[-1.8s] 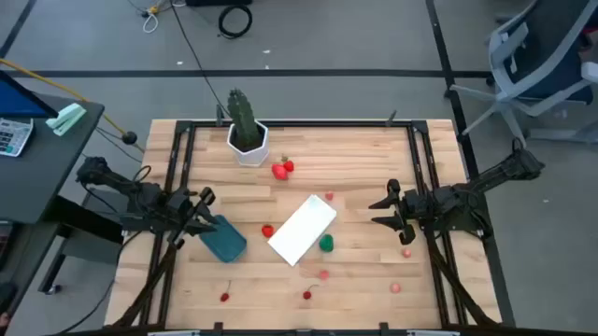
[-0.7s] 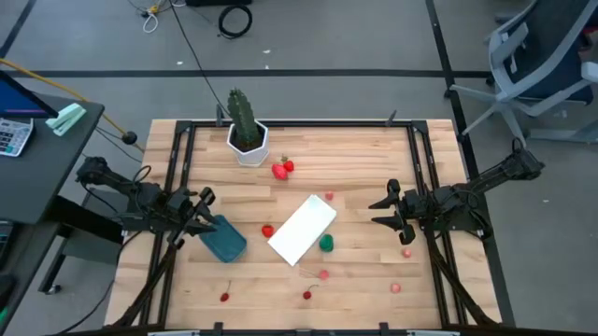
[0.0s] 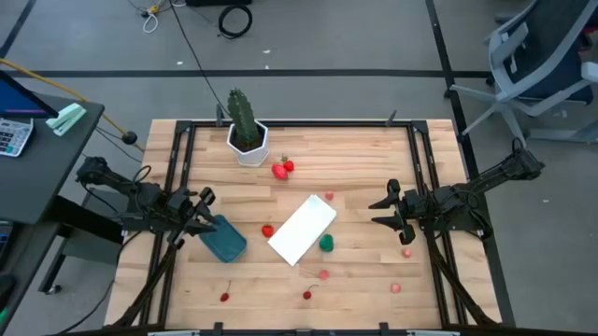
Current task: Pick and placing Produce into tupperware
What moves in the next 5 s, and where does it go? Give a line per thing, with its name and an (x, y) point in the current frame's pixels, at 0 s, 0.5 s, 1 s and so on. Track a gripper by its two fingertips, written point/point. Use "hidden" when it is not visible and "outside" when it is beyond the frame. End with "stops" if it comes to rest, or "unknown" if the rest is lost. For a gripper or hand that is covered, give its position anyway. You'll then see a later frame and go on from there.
robot's left gripper: (219, 225)/(215, 230) (219, 225)/(215, 230) (218, 223)/(215, 229) (199, 210)/(196, 217) (205, 211)/(202, 217) (210, 196)/(209, 201) stops
robot's right gripper: (371, 220)/(368, 208) (371, 220)/(368, 208) (371, 220)/(368, 208) (371, 220)/(368, 208) (369, 213)/(368, 202) (377, 232)/(371, 223) (381, 260)/(383, 251) (398, 269)/(405, 259) (402, 260)/(408, 250) (410, 256)/(416, 247) (403, 257)/(409, 248)

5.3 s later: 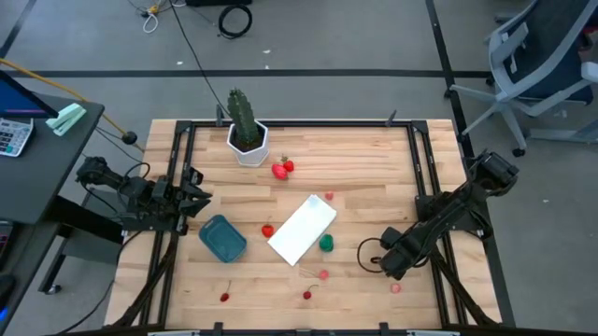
small pink fruit: hidden hidden hidden (281, 209) (244, 227) (229, 244) (235, 243) stops
robot's left gripper: (210, 196)/(209, 200) (210, 196)/(209, 200) (207, 194)/(206, 198) (202, 190)/(201, 195) (200, 189)/(199, 193) (200, 189)/(199, 193) (200, 189)/(199, 193) (201, 189)/(199, 193) (207, 187)/(206, 191) stops
robot's right gripper: (403, 257)/(409, 248) (401, 251)/(403, 249) (344, 224)/(346, 220) (281, 211)/(282, 207) (235, 236)/(235, 231) (230, 248)/(229, 240) (237, 236)/(235, 224) (307, 230)/(308, 220) (346, 224)/(351, 215) (371, 259)/(376, 252) (399, 285)/(406, 279)

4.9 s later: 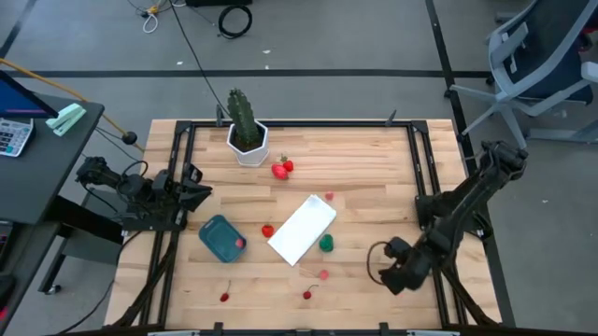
green toy vegetable: (326, 243) (326, 243) (326, 243) (326, 243) (326, 243) (326, 243) (326, 243) (326, 243) (329, 245) (335, 249) (341, 252)
robot's right gripper: (396, 282)/(402, 276) (396, 290)/(403, 285) (394, 290)/(402, 285) (394, 300)/(402, 294) (389, 300)/(398, 295) (388, 303)/(397, 298) (388, 307)/(396, 302) (388, 304)/(394, 301) (359, 275)/(363, 271) (303, 246)/(304, 240) (270, 215)/(271, 209)

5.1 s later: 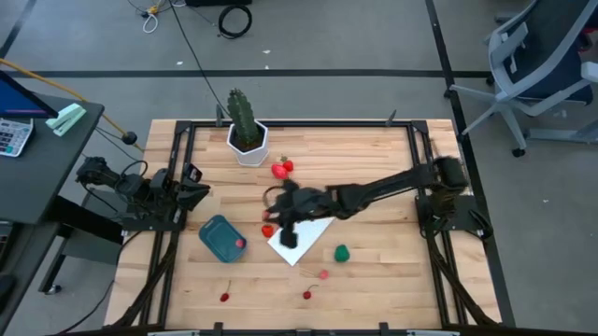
small pink fruit: (266, 215) (235, 242) stops
robot's right gripper: (263, 222)/(264, 215) (235, 246)/(234, 239) (231, 246)/(229, 234) (294, 262)/(292, 251) (313, 276)/(310, 265) (321, 286)/(320, 274) (326, 285)/(325, 270) (332, 283)/(330, 268) (329, 288)/(327, 272) (327, 292)/(324, 277) (324, 291)/(321, 278)

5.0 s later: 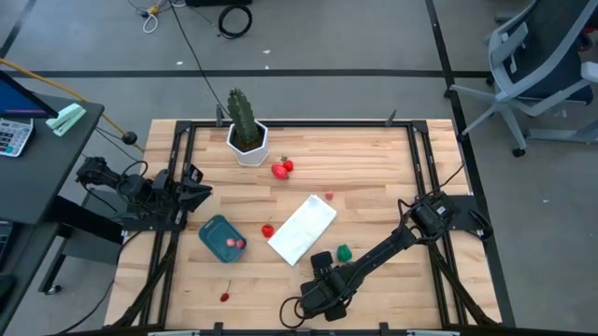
pink cherry with stem: hidden hidden (289, 244) (268, 247) (248, 250) (227, 253) (229, 256) (229, 256) (229, 256) hidden hidden
robot's left gripper: (210, 189)/(209, 193) (210, 189)/(209, 193) (210, 189)/(209, 193) (210, 189)/(209, 192) (209, 188)/(208, 192) (208, 187)/(207, 191) (206, 189)/(204, 193) (202, 180)/(200, 187) (244, 246)/(244, 252) (225, 291)/(228, 295) (224, 291)/(232, 301)
robot's right gripper: (324, 291)/(321, 278) (316, 275)/(315, 270) (289, 245)/(289, 238) (239, 249)/(238, 242) (233, 242)/(232, 233) (230, 247)/(229, 238) (273, 232)/(273, 223) (317, 202)/(319, 191) (350, 201)/(353, 192) (349, 191)/(353, 183) (339, 191)/(343, 182)

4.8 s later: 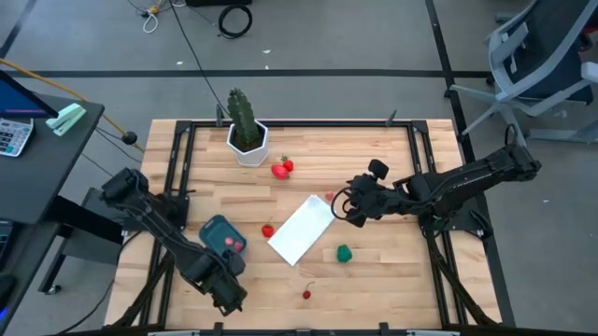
robot's left gripper: (220, 286)/(224, 294) (223, 296)/(231, 309) (219, 296)/(226, 309) (221, 296)/(225, 304) (228, 295)/(228, 296) (223, 255)/(223, 257) (218, 245)/(218, 248) (218, 241)/(219, 249) (220, 236)/(222, 248) (266, 227)/(272, 239) (268, 215)/(277, 225)

